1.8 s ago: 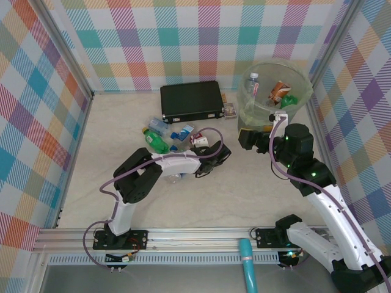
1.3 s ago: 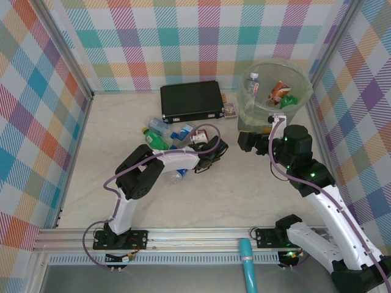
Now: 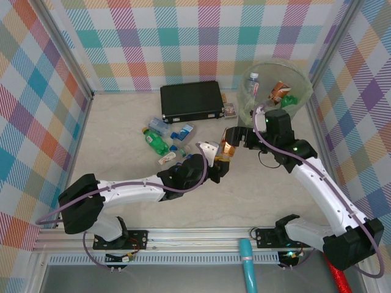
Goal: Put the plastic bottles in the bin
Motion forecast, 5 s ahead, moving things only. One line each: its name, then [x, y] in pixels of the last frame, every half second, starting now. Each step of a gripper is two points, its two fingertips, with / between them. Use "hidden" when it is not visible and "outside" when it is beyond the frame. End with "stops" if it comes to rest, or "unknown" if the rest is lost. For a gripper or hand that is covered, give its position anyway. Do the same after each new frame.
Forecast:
amber tea bottle with red label: [227, 145] [229, 145] [236, 131] [245, 119] [256, 111] [268, 103] [274, 100] [273, 103] [273, 104] hidden [273, 104]
robot's left gripper: [223, 158]/[228, 160] [224, 159]/[229, 162] [214, 153]/[232, 163] [192, 151]/[213, 159] [178, 154]/[199, 161] [164, 156]/[185, 162] [162, 157]/[184, 162] [162, 157]/[183, 163] [160, 159]/[182, 163] [154, 166]/[175, 167] [161, 173]/[180, 176]
robot's right gripper: [226, 134]/[243, 136] [223, 137]/[233, 138] [227, 128]/[238, 128] [246, 93]/[262, 93] [274, 71]/[291, 73] [281, 75]/[297, 78] [272, 91]/[287, 92] [269, 87]/[290, 90] [272, 75]/[296, 80] [248, 96]/[271, 99] [230, 121]/[252, 119]

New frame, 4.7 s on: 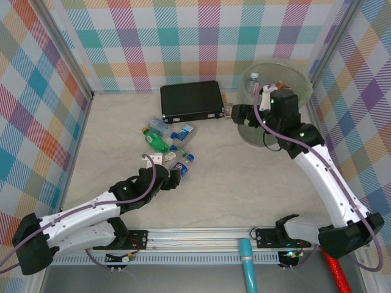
Pepsi bottle with blue cap: [180, 170] [180, 170] [184, 170] [196, 164] [200, 163] [203, 161] [206, 154] [227, 122] [261, 92] [263, 93] [260, 98]
robot's left gripper: [154, 169]/[175, 170] [166, 171]/[184, 175] [174, 177]/[186, 181] [186, 171]/[197, 176] [195, 166]/[206, 173] [195, 166]/[206, 173] [190, 163]/[209, 174] [175, 159]/[196, 168] [171, 163]/[193, 172] [167, 164]/[188, 173] [166, 165]/[187, 173]
robot's right gripper: [235, 109]/[258, 109] [231, 125]/[253, 123] [233, 129]/[254, 127] [222, 136]/[237, 136] [212, 141]/[219, 142] [205, 143]/[211, 145] [207, 138]/[211, 139] [231, 103]/[238, 102] [270, 72]/[278, 72] [261, 77]/[269, 77] [256, 91]/[262, 91]

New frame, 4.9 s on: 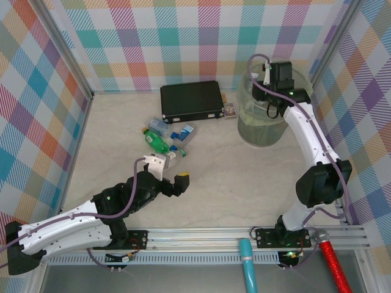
clear bottle with white cap and green neck band: [173, 159] [173, 159] [173, 159] [173, 159] [173, 159] [176, 159] [178, 162] [184, 159] [190, 154] [192, 154] [194, 156]
robot's left gripper: [166, 164]/[187, 173] [165, 165]/[187, 173] [164, 165]/[186, 172] [156, 163]/[178, 164] [154, 157]/[175, 157] [166, 161]/[184, 163] [168, 166]/[184, 169] [172, 167]/[183, 171] [180, 162]/[191, 166] [187, 159]/[198, 164] [189, 162]/[200, 168]
robot's right gripper: [256, 89]/[263, 89] [252, 92]/[265, 92] [258, 80]/[276, 82] [247, 103]/[268, 106] [231, 135]/[248, 134] [232, 138]/[248, 138] [232, 138]/[248, 139] [232, 139]/[247, 140] [231, 137]/[245, 139] [216, 140]/[225, 142] [200, 141]/[208, 142]

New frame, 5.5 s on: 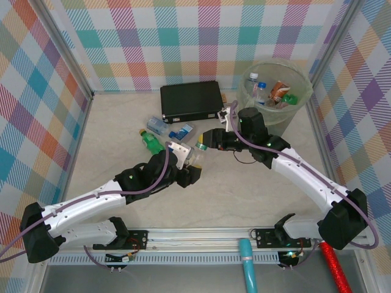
clear bottle with white cap and green neck band: [195, 157] [204, 139] [233, 102] [263, 76] [277, 76] [272, 82] [269, 85] [268, 88] stops
robot's left gripper: [189, 162]/[200, 169] [174, 154]/[195, 163] [151, 156]/[174, 161] [148, 158]/[171, 163] [142, 160]/[164, 165] [141, 161]/[164, 166] stops
robot's right gripper: [200, 140]/[204, 140] [207, 126]/[213, 125] [242, 84]/[251, 83] [273, 54]/[284, 54] [286, 50]/[296, 51] [274, 65]/[283, 65] [271, 67]/[280, 68] [270, 70]/[278, 70] [272, 70]/[281, 71] [268, 80]/[278, 81] [268, 71]/[285, 74]

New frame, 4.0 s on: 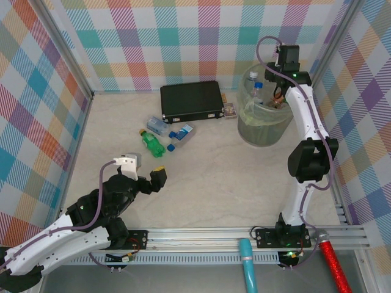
green bottle with yellow cap: [153, 143] [153, 143] [153, 143] [153, 143] [153, 143] [153, 143] [153, 143] [152, 143] [152, 142] [156, 142] [178, 138]
robot's left gripper: [141, 163]/[163, 167] [140, 163]/[162, 167] [140, 163]/[163, 166] [143, 164]/[167, 165] [146, 157]/[169, 155] [144, 154]/[164, 147] [143, 155]/[158, 146] [147, 153]/[160, 144] [149, 149]/[159, 143] [153, 149]/[163, 145] [173, 149]/[185, 151]
robot's right gripper: [272, 70]/[281, 71] [268, 80]/[278, 81] [268, 71]/[286, 74] [266, 75]/[289, 80] [251, 108]/[271, 112] [226, 137]/[245, 135] [223, 142]/[243, 138] [223, 142]/[242, 139] [222, 143]/[241, 139] [219, 138]/[238, 135] [210, 135]/[222, 133]

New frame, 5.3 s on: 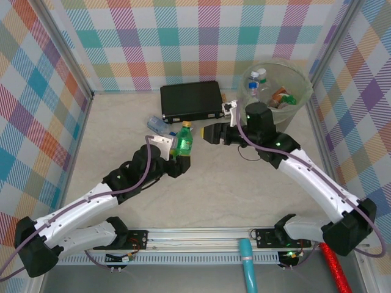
green bottle with yellow cap: [184, 142] [189, 150] [189, 151] [211, 128] [239, 101] [275, 77] [281, 81] [276, 84] [277, 84] [288, 84] [291, 86]
robot's left gripper: [178, 153]/[189, 157] [183, 158]/[193, 164] [182, 158]/[193, 164] [170, 152]/[191, 161] [142, 151]/[166, 153] [140, 153]/[163, 155] [133, 157]/[156, 158] [132, 160]/[154, 161] stops
robot's right gripper: [201, 132]/[210, 130] [189, 130]/[196, 130] [188, 132]/[192, 132] [199, 122]/[204, 121] [247, 81]/[254, 80] [282, 53]/[290, 53] [290, 56]/[297, 57] [281, 64]/[287, 65] [281, 64]/[287, 64] [297, 53]/[304, 54] [298, 64]/[305, 64]

